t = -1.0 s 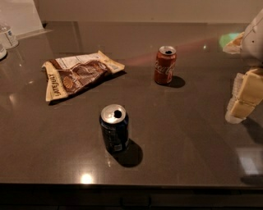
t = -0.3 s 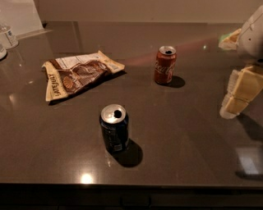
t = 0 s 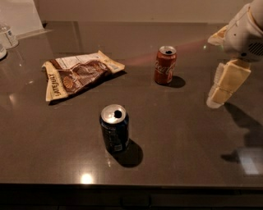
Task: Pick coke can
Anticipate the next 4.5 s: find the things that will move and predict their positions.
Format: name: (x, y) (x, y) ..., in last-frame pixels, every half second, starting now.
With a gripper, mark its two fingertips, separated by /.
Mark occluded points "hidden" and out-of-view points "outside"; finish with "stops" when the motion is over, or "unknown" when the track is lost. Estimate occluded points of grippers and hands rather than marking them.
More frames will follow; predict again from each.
red coke can: (165, 66) (165, 66) (165, 66) (165, 66) (165, 66) (165, 66) (165, 66) (167, 61) (166, 50) (165, 42)
robot gripper: (212, 105)/(209, 41) (195, 88)/(196, 34) (180, 74)/(186, 27) (173, 71)/(181, 29) (167, 73)/(175, 36) (163, 75)/(170, 44) (159, 71)/(165, 52) (161, 65)/(167, 47) (160, 53)/(166, 36) (160, 45)/(166, 27)

